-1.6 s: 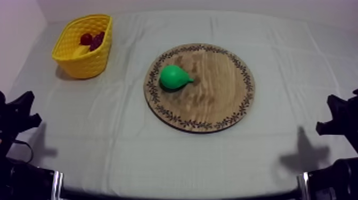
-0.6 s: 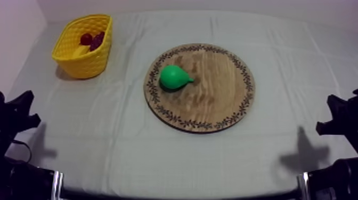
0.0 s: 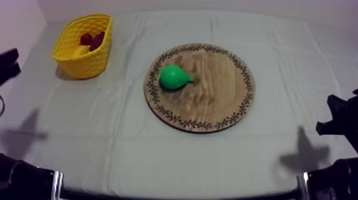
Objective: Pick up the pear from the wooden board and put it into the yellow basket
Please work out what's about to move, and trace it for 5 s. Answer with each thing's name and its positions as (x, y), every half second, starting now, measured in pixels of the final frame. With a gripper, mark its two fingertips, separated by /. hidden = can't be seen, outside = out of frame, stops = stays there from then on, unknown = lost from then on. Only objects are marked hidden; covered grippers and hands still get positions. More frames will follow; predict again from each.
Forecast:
robot's left gripper: (19, 58)/(19, 58) outside outside outside outside outside/(162, 7) (137, 1)/(152, 30) (140, 32)/(150, 62) (149, 50)/(161, 78) (158, 58)/(170, 85) (163, 64)/(175, 90)

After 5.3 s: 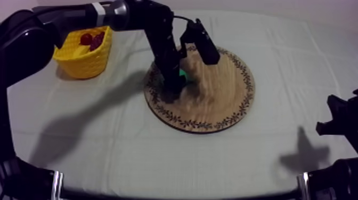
green pear: (176, 78) (176, 74) (150, 48) (114, 25) (79, 10) (78, 12) (84, 21) (83, 29) (83, 37) stops
robot's left gripper: (165, 66)/(177, 90) (166, 67)/(175, 84) (154, 51)/(163, 68) (105, 27)/(119, 42) (65, 8)/(87, 11) (74, 17)/(94, 18) (83, 31)/(102, 32) (77, 30)/(98, 31) (67, 27)/(92, 26) (46, 6)/(51, 5) (28, 5)/(28, 5)

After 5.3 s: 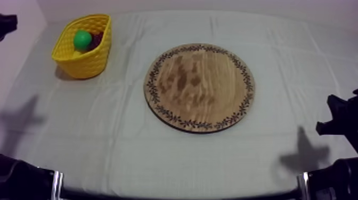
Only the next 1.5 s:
robot's left gripper: (16, 23)/(16, 23) (15, 66)/(15, 66) (32, 92)/(32, 92) (33, 94)/(33, 94)

